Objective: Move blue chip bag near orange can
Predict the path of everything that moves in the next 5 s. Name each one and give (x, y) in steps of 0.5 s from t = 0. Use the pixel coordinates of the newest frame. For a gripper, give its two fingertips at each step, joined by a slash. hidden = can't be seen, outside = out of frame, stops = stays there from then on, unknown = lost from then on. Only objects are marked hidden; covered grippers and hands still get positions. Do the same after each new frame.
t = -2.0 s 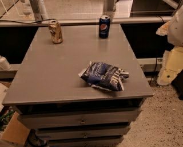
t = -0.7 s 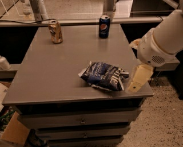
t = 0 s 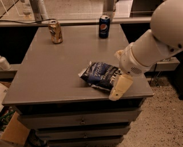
blue chip bag: (104, 76) (104, 76) (102, 76) (100, 76) (100, 75) (97, 72) (91, 63) (82, 54) (74, 48) (72, 44) (70, 42)
robot gripper with yellow fingers: (112, 98)/(116, 55) (106, 99)/(110, 60) (103, 93)/(107, 65) (103, 88)/(105, 69) (103, 85)/(104, 70) (101, 80)/(102, 68) (95, 69)/(96, 58) (86, 60)/(87, 49) (78, 54)/(79, 43) (76, 49)/(77, 38) (74, 47)/(75, 37)

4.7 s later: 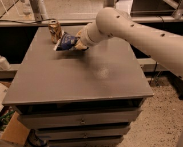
robot gripper with yellow fingers: (76, 47)/(77, 37) (73, 47)/(74, 37) (72, 47)/(73, 37) (72, 48)/(73, 36) (72, 52)/(74, 33) (71, 56)/(76, 27) (71, 58)/(76, 26) (72, 59)/(78, 26) (75, 59)/(83, 26) (80, 57)/(89, 24) (88, 53)/(100, 18)

